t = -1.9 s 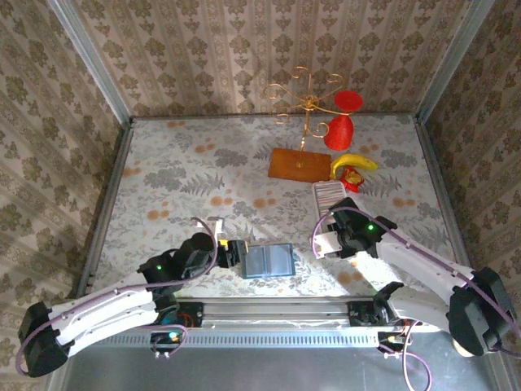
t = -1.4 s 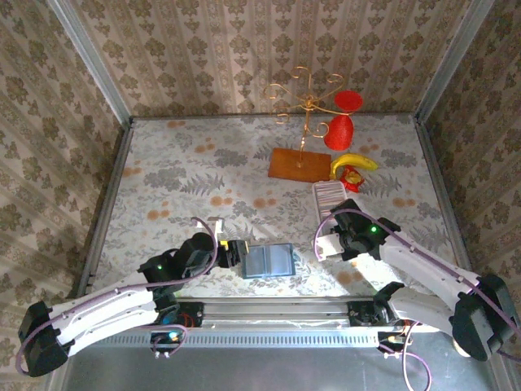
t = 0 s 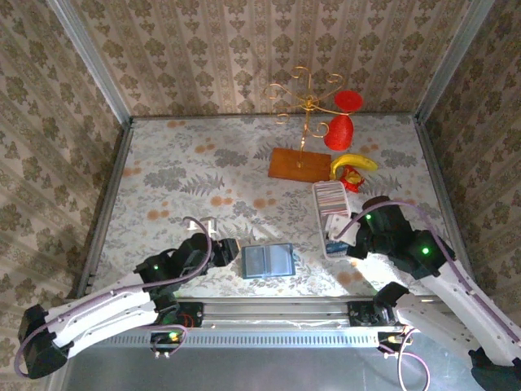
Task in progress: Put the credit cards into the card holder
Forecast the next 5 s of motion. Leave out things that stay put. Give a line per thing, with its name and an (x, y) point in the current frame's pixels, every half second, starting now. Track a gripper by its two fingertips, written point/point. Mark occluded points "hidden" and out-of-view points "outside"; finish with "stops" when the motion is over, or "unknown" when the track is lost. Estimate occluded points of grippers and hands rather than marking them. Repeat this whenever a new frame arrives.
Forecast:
robot's left gripper: (224, 244)/(236, 242) (230, 242)/(238, 241) (225, 248)/(241, 246) (229, 249)/(241, 247) (231, 248)/(242, 247) (234, 250)/(245, 249) (236, 250)/(246, 249) stops
robot's right gripper: (335, 232)/(335, 232) (320, 220)/(320, 220) (296, 243)/(296, 243) (296, 235)/(296, 235) (335, 245)/(335, 245) (338, 251)/(338, 251) (336, 244)/(336, 244) (340, 248)/(340, 248) (340, 248)/(337, 235) (340, 250)/(334, 221) (339, 245)/(335, 225)

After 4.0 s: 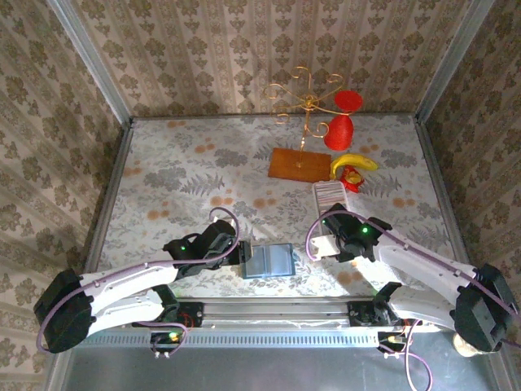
robot's right gripper: (340, 248)/(337, 235) (340, 250)/(335, 221) (339, 245)/(334, 225) (341, 242)/(338, 231) (341, 241)/(339, 236) (341, 241)/(340, 237) (340, 247)/(335, 225) (338, 244)/(334, 227) (340, 241)/(337, 230) (340, 240)/(339, 237) (340, 240)/(340, 237)

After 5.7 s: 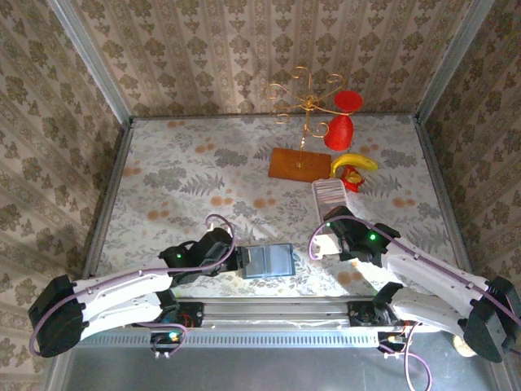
robot's left gripper: (239, 256)/(248, 255) (240, 256)/(248, 255) (240, 256)/(248, 255) (240, 256)/(248, 255) (240, 256)/(248, 255) (239, 256)/(248, 255) (240, 256)/(248, 255) (240, 256)/(248, 255) (241, 255)/(249, 254) (241, 255)/(249, 254) (246, 244)/(255, 245)
robot's right gripper: (340, 238)/(339, 234) (340, 238)/(340, 236) (342, 239)/(342, 239) (344, 244)/(344, 244) (344, 248)/(344, 247) (343, 247)/(342, 246) (336, 248)/(336, 243) (334, 249)/(334, 242) (340, 253)/(340, 247) (341, 247)/(341, 246) (328, 223)/(328, 223)

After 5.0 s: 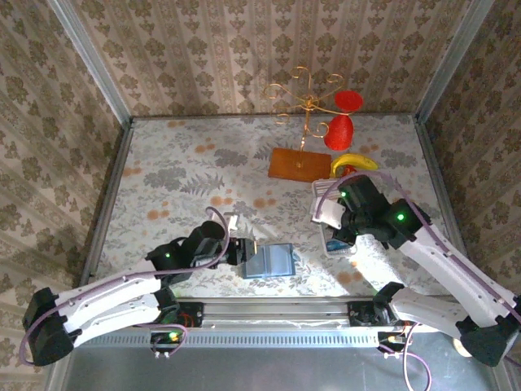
blue credit card: hidden (303, 226) (289, 222) (280, 214) (274, 208) (280, 208) (284, 208) hidden hidden hidden hidden
robot's left gripper: (245, 244)/(255, 245) (268, 230)/(277, 235) (282, 224)/(284, 226) (273, 219)/(274, 219) (267, 211)/(267, 211) (268, 210)/(268, 210) (257, 216)/(263, 218) (254, 220)/(263, 227) (252, 226)/(260, 234) stops
robot's right gripper: (328, 223)/(328, 223) (306, 224)/(306, 224) (292, 219)/(292, 219) (286, 217)/(291, 217) (279, 211)/(280, 211) (277, 209)/(277, 209) (310, 214)/(310, 214) (346, 245)/(346, 245) (343, 242)/(343, 242) (341, 247)/(340, 236) (341, 245)/(340, 217)

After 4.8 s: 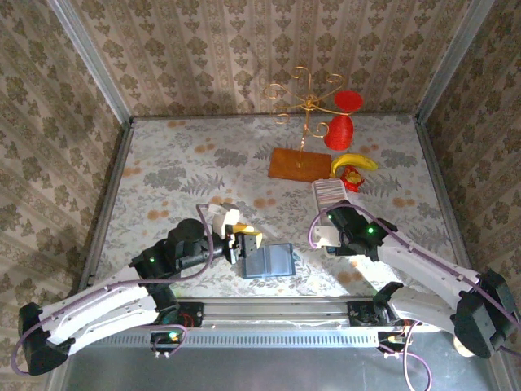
blue credit card: hidden hidden hidden hidden hidden hidden hidden (307, 213) (291, 231) (275, 248) (269, 255)
robot's left gripper: (253, 229)/(260, 235) (252, 231)/(260, 237) (251, 231)/(258, 237) (251, 232)/(258, 237) (252, 233)/(259, 238) (253, 233)/(260, 237) (252, 232)/(259, 237) (240, 229)/(247, 235) (227, 242)/(236, 241) (235, 256)/(244, 255) (238, 259)/(247, 258)
robot's right gripper: (341, 244)/(340, 225) (340, 244)/(338, 214) (340, 240)/(337, 218) (342, 237)/(340, 229) (341, 234)/(341, 231) (342, 233)/(342, 233) (336, 238)/(336, 238) (311, 215)/(311, 215) (301, 242)/(301, 242) (280, 254)/(280, 254) (273, 255)/(273, 255)

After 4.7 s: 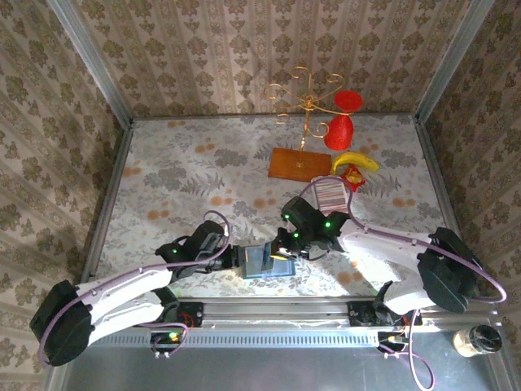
blue credit card: (269, 255) (269, 254) (269, 254) (269, 254) (268, 257) (266, 259) (265, 260) (263, 260) (261, 260) stops
robot's left gripper: (237, 257)/(245, 256) (240, 260)/(248, 259) (241, 265)/(249, 265) stops
robot's right gripper: (273, 255)/(273, 255) (272, 254)/(272, 254) (274, 254)/(274, 254) (273, 254)/(273, 254) (272, 259)/(272, 259) (271, 259)/(271, 259) (271, 259)/(272, 260) (269, 259)/(271, 259) (267, 261)/(273, 261) (260, 260)/(267, 261) (266, 254)/(276, 257)

